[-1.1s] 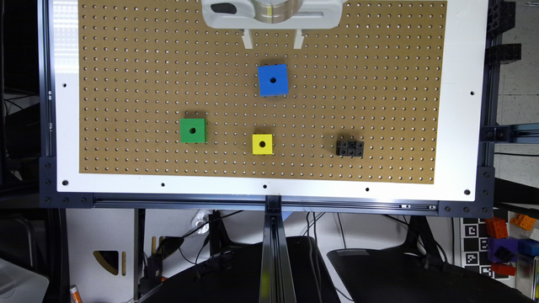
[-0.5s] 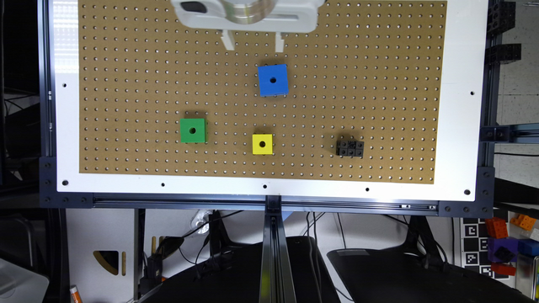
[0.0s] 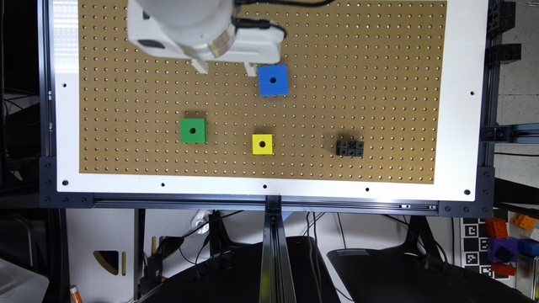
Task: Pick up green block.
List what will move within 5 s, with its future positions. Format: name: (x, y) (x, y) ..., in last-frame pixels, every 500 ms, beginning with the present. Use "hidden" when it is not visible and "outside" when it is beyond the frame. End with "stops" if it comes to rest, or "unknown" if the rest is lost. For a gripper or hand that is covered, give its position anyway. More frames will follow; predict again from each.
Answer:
gripper: (227, 69) (209, 81) (195, 97) (179, 111) (178, 112) (179, 112) (190, 119) (191, 127) (194, 130) stops

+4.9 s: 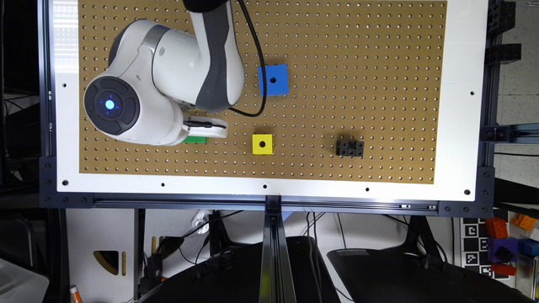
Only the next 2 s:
green block: (193, 130) (195, 131) (195, 131) (190, 130) (178, 126)
gripper: (195, 131) (196, 132) (196, 131) (191, 131) (178, 128)

